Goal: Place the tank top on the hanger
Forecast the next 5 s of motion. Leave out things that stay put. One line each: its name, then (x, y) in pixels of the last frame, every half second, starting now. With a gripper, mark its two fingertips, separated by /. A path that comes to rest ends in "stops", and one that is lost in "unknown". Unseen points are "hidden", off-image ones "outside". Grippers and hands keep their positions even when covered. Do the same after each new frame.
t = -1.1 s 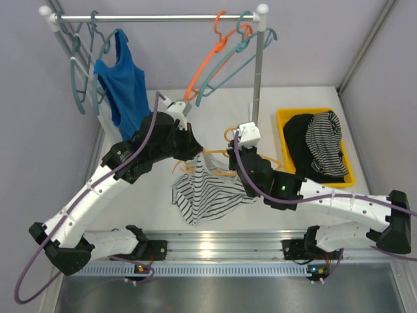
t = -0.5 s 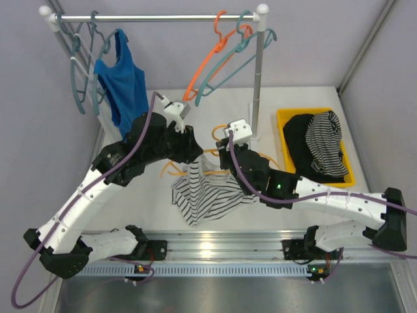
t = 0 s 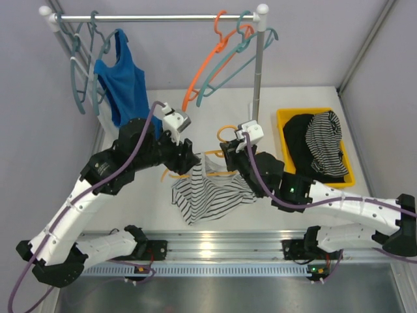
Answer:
black-and-white striped tank top: (210, 193) (211, 194) (212, 195) (213, 195) (214, 194) (211, 185) (185, 165) (165, 139) (164, 118) (164, 111) (161, 108)
yellow-orange plastic hanger: (222, 161) (221, 164) (221, 168) (219, 171) (210, 171) (193, 163) (159, 139) (146, 98) (150, 69) (143, 60) (136, 56)
robot's left gripper: (188, 149)/(199, 160) (198, 157)/(206, 169) (206, 170)/(207, 173) (204, 179)/(205, 181) (196, 177)/(197, 179) (180, 178)/(182, 179) (151, 152)/(154, 152) (136, 107)/(139, 107) (141, 81)/(144, 82) (136, 70)/(139, 70) (129, 66)/(132, 66)
robot's right gripper: (222, 142)/(223, 142) (224, 145)/(225, 144) (223, 148)/(224, 147) (217, 154)/(218, 154) (208, 156)/(227, 147) (230, 149)/(252, 142) (247, 149)/(269, 144) (252, 152)/(274, 146) stops

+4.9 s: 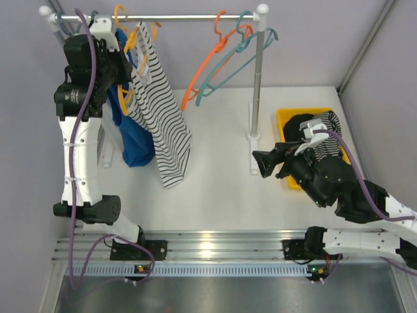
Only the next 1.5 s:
robot's left gripper: (127, 66)/(130, 66) (134, 68)/(137, 68) (125, 67)/(139, 67) (127, 77)/(145, 80)

